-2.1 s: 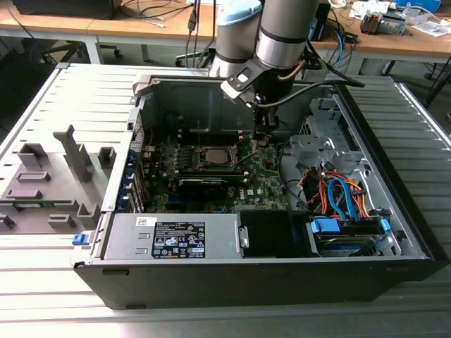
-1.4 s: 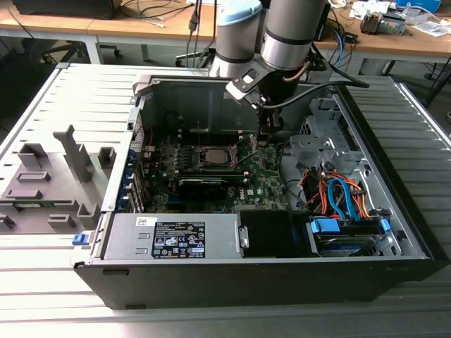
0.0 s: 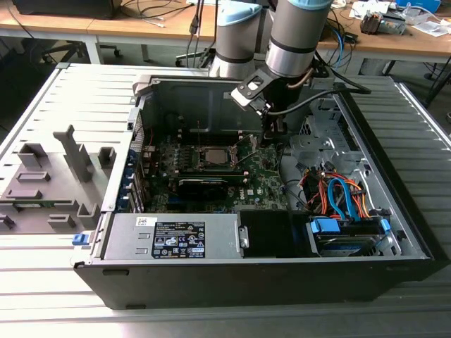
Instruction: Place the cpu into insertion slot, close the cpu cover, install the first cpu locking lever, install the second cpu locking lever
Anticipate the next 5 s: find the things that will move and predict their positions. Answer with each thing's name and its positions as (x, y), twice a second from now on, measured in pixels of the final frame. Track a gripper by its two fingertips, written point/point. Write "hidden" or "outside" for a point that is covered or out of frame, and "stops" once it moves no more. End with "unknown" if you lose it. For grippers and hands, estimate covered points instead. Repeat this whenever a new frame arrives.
metal CPU socket cover: (245, 149) (244, 148) (241, 147) (236, 146) (220, 153) (216, 156) stops
gripper: (264, 144)/(264, 144) (261, 145)/(261, 145) (254, 145)/(254, 145) (244, 144)/(244, 144) (236, 144)/(236, 144) (233, 145)/(233, 145) (230, 148)/(230, 148) (226, 150)/(226, 150) (219, 154)/(219, 154) (215, 157)/(215, 157) (212, 157)/(211, 157)

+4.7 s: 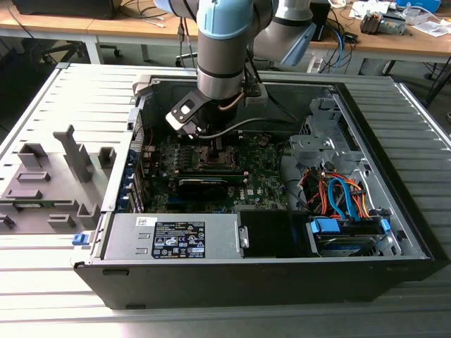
gripper: (213, 158)/(213, 157) (211, 158)/(211, 158) (210, 158)/(210, 158) (210, 156)/(210, 156) (219, 156)/(219, 156) (222, 153)/(222, 153) (222, 150)/(222, 150) (223, 147)/(223, 147) stops

